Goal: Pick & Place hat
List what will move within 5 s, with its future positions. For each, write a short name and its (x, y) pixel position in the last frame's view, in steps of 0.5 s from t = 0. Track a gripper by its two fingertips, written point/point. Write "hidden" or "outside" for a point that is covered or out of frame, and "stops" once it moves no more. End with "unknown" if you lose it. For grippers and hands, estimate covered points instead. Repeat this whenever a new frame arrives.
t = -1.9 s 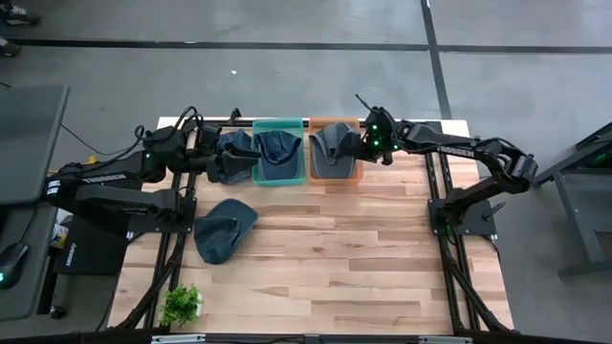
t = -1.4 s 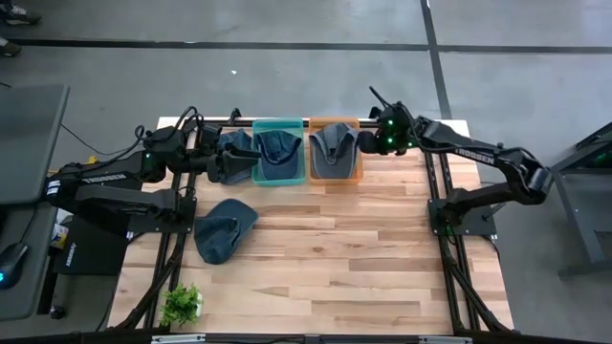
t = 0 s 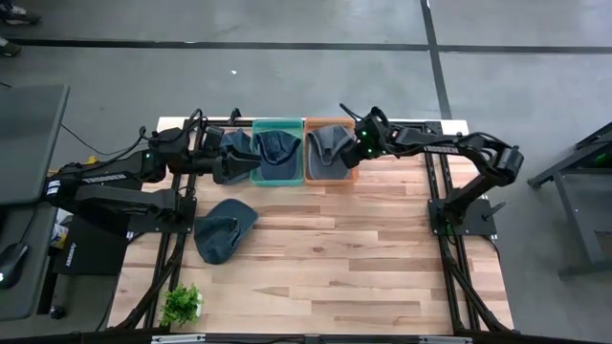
robot's left gripper: (262, 158)/(260, 163) (262, 157)/(260, 163) (262, 158)/(261, 163) (272, 167)/(275, 171) (275, 192)/(280, 196) (278, 222)/(284, 225) (254, 223)/(264, 229) (248, 239)/(260, 245) (226, 244)/(247, 251) (227, 247)/(247, 251) (235, 241)/(246, 243)
robot's right gripper: (351, 152)/(351, 152) (352, 148)/(352, 148) (362, 141)/(362, 141) (380, 145)/(380, 145) (387, 164)/(387, 164) (393, 183)/(392, 178) (398, 189)/(396, 179) stops

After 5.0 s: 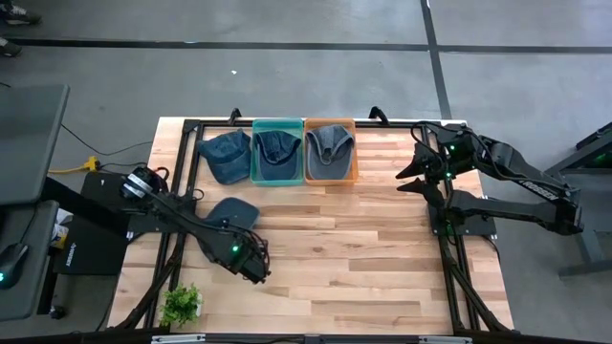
dark teal-blue cap: (227, 229) (229, 229) (251, 223) (275, 216) (304, 206) (312, 196) (318, 190) stops
robot's left gripper: (235, 241)/(246, 243) (242, 242)/(243, 242) (248, 240)/(248, 240) (264, 230)/(264, 230) (288, 213)/(288, 213) (301, 199)/(301, 199) (302, 196)/(302, 196) (303, 196)/(303, 196) (304, 197)/(304, 197) (306, 198)/(306, 199) (300, 191)/(304, 205)
robot's right gripper: (397, 189)/(396, 179) (397, 189)/(396, 178) (398, 191)/(396, 181) (396, 190)/(395, 182) (386, 187)/(385, 180) (365, 182)/(365, 177) (347, 174)/(347, 167) (333, 180)/(333, 173) (329, 178)/(330, 173) stops

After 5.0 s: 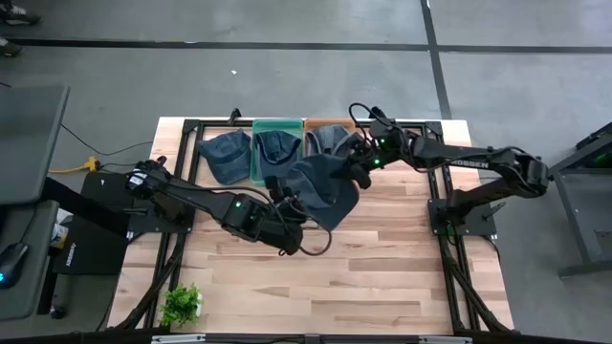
dark teal-blue cap: (322, 189) (334, 169) (347, 148) (363, 142) (379, 136) (389, 133) (389, 135) (389, 137) (388, 139) (387, 140) (382, 145)
robot's left gripper: (300, 191)/(304, 205) (273, 182)/(284, 194) (279, 175)/(293, 185) (322, 171)/(333, 180) (361, 160)/(370, 168) (365, 156)/(374, 163) (356, 152)/(366, 160) (360, 151)/(370, 159) (364, 146)/(374, 153) (365, 141)/(375, 147) (357, 147)/(368, 153)
robot's right gripper: (331, 175)/(331, 174) (344, 157)/(344, 157) (360, 140)/(360, 139) (384, 135)/(385, 134) (404, 131)/(405, 130) (404, 131)/(404, 130) (403, 134)/(404, 134) (403, 135)/(403, 134) (397, 137)/(398, 137) (395, 139)/(396, 138) (392, 144)/(393, 143)

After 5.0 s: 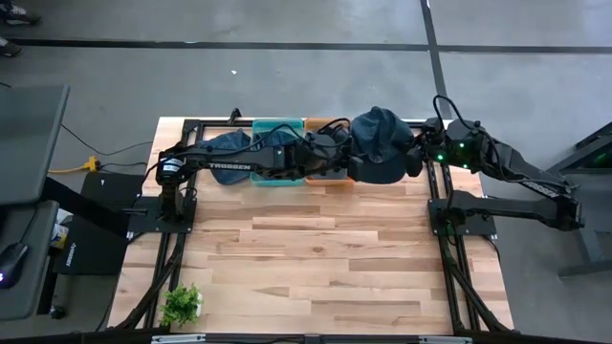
dark teal-blue cap: (382, 145) (378, 152) (377, 148) (374, 144) (373, 145) (370, 147) (367, 150) (354, 145) (328, 133) (304, 121) (293, 114)
robot's left gripper: (357, 147)/(368, 153) (354, 143)/(365, 145) (354, 146)/(365, 147) (354, 146)/(365, 147) (355, 149)/(356, 149) (355, 150)/(356, 151) (351, 152)/(352, 152) (342, 148)/(343, 148) (313, 137)/(313, 137) (287, 118)/(287, 118) (277, 109)/(277, 109)
robot's right gripper: (392, 144)/(393, 143) (390, 149)/(391, 148) (390, 143)/(391, 142) (383, 139)/(384, 138) (383, 139)/(384, 138) (383, 143)/(389, 135) (404, 139)/(412, 130) (411, 146)/(419, 137) (411, 148)/(419, 139) stops

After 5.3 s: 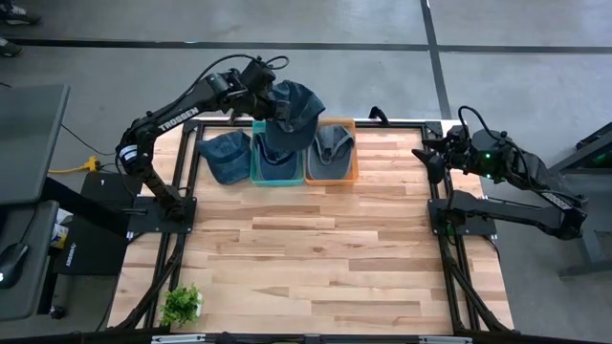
dark teal-blue cap: (293, 116) (286, 133) (281, 139) (280, 148) stops
robot's left gripper: (279, 115)/(279, 115) (274, 131)/(275, 131) (270, 133)/(270, 133) (270, 143)/(270, 143) (266, 147)/(266, 147) (271, 151)/(272, 151) (269, 151)/(274, 150) (262, 138)/(273, 138) (260, 132)/(263, 133) (258, 131)/(259, 131) (259, 137)/(259, 137)

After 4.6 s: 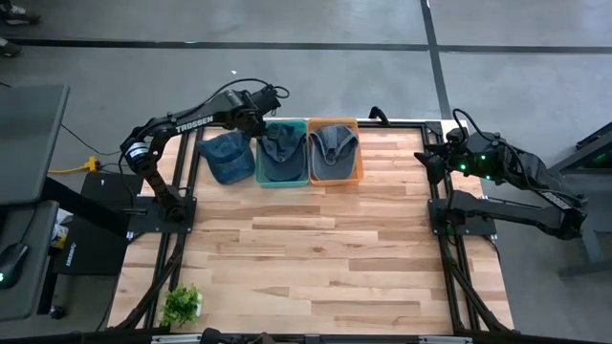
robot's left gripper: (258, 131)/(259, 131) (260, 137)/(260, 137) (258, 132)/(258, 132) (247, 147)/(247, 147) (246, 173)/(249, 177) (231, 189)/(241, 199) (232, 181)/(241, 196) (232, 182)/(239, 196) (233, 181)/(240, 193) (229, 172)/(237, 185) (231, 171)/(237, 184)

